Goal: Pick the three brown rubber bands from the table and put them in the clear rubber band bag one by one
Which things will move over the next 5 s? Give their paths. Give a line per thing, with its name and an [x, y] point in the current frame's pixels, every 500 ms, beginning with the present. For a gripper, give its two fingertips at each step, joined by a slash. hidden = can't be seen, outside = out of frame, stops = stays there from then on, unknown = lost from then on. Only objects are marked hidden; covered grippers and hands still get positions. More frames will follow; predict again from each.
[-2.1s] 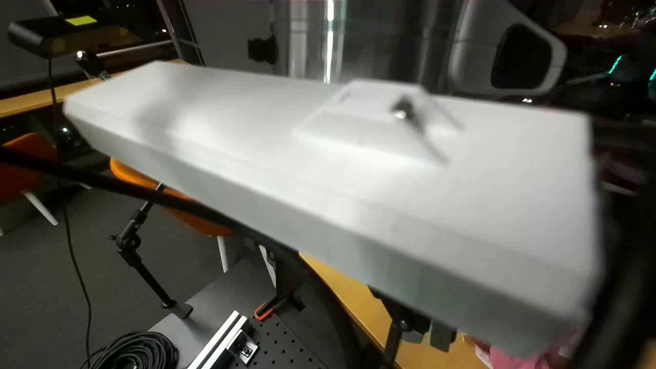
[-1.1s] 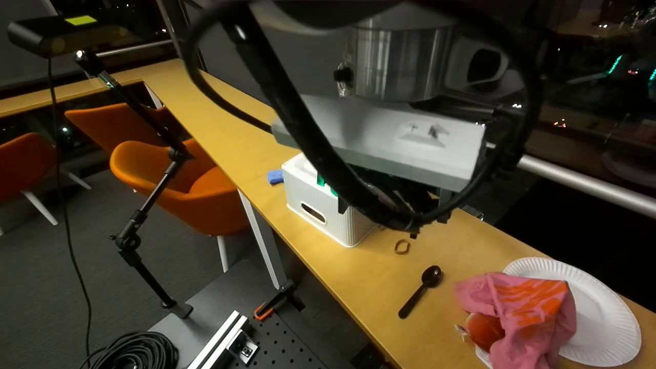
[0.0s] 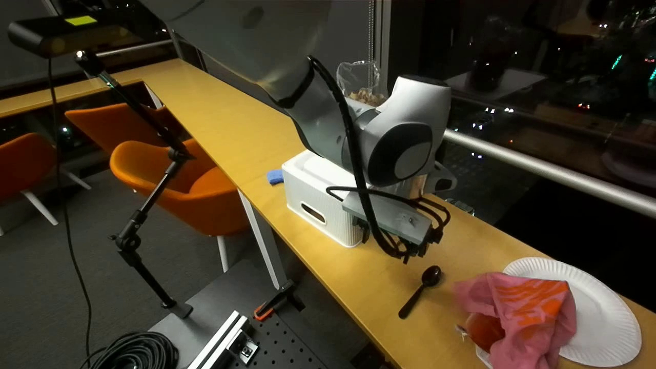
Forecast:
gripper: [404, 260]/[366, 242] [417, 251]/[383, 234] [413, 254]/[383, 237] [413, 247]/[385, 230] [410, 244]/[384, 227] [410, 248]/[385, 230] [409, 245]/[390, 232] [416, 237]/[392, 217] [412, 237]/[389, 215] [408, 242]/[386, 219] [401, 238]/[379, 216]

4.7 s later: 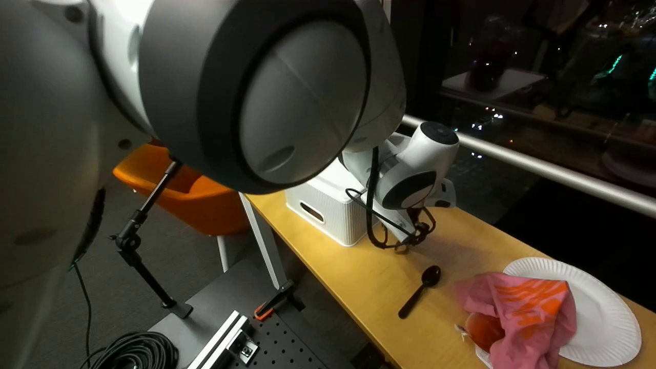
brown rubber band: hidden hidden hidden hidden hidden hidden hidden [394, 227] [396, 225] [402, 218] [403, 201]
gripper: [406, 241]/[384, 218] [398, 236]/[376, 214] [399, 238]/[377, 216] [404, 245]/[381, 225] [405, 242]/[381, 223] [407, 235]/[382, 218] [401, 229]/[387, 220] [396, 225]/[396, 224] [399, 223]/[398, 223] [409, 214]/[408, 214] [422, 210]/[421, 209]

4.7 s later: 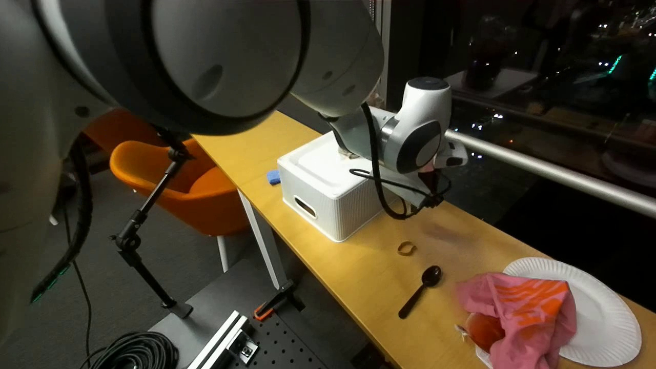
brown rubber band: [406, 212] [400, 191] [395, 169] [390, 124] [377, 88] [364, 88] [353, 83] [351, 91] stops
gripper: [415, 211]/[415, 211] [422, 204]/[421, 203] [403, 166]/[402, 166] [398, 118]/[397, 118] [381, 83]/[380, 83] [367, 81]/[366, 81] [354, 71]/[353, 71] [363, 67]/[345, 73] [372, 53]/[338, 64] [388, 45]/[347, 59] [416, 96]/[368, 102]

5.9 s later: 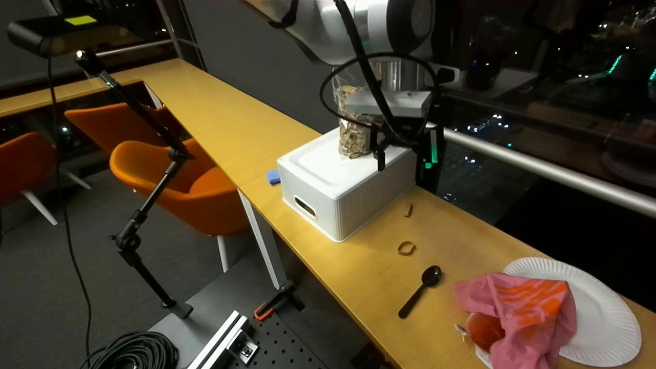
brown rubber band: [407, 248] [407, 248] [407, 248] [407, 248] [407, 248] [407, 248] [408, 248] [413, 233] [426, 191] [415, 125] [385, 83]
gripper: [423, 178]/[384, 170] [411, 210]/[376, 200] [417, 235]/[384, 223] [415, 252]/[383, 239] [422, 259]/[391, 245] [419, 255]/[398, 245] [410, 252]/[406, 250] [414, 245]/[414, 245] [433, 200]/[433, 200] [435, 109]/[435, 109] [385, 78]/[384, 78]

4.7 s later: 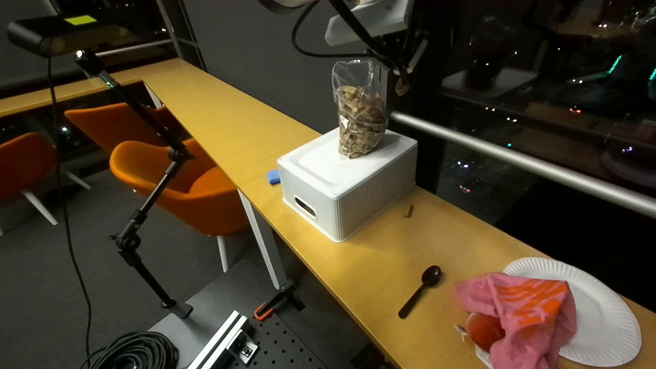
brown rubber band: [402, 87] [370, 79] [367, 83] [370, 91] [373, 98] [373, 98] [373, 98] hidden hidden hidden hidden
gripper: [411, 81]/[410, 81] [371, 74]/[371, 74] [362, 69]/[357, 71] [377, 53]/[354, 63] [436, 60]/[391, 71] [467, 160]/[416, 156] [429, 220]/[389, 212] [413, 213]/[379, 210] [426, 217]/[393, 212] [423, 220]/[392, 216] [430, 214]/[400, 210]

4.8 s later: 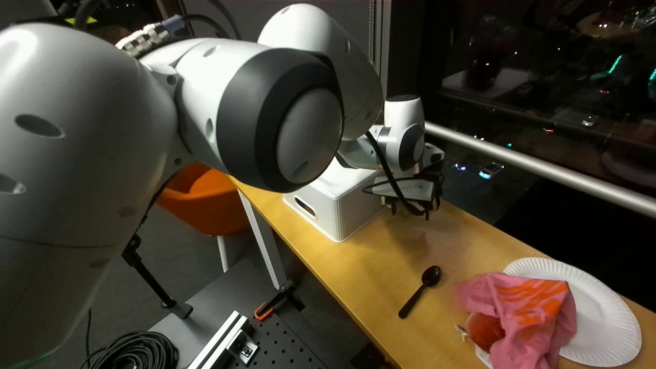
brown rubber band: [409, 211] [411, 212] [413, 212] [427, 207] [414, 168] [387, 112] [374, 93] [367, 92] [361, 90] [359, 94] [360, 96]
gripper: [426, 217]/[396, 213] [431, 215]/[405, 211] [423, 216]/[414, 214] [428, 214]/[428, 214] [434, 181]/[433, 181] [397, 122]/[397, 122] [365, 76]/[364, 76] [370, 89]/[369, 89] [362, 87]/[361, 87] [367, 86]/[356, 90] [379, 71]/[351, 84]

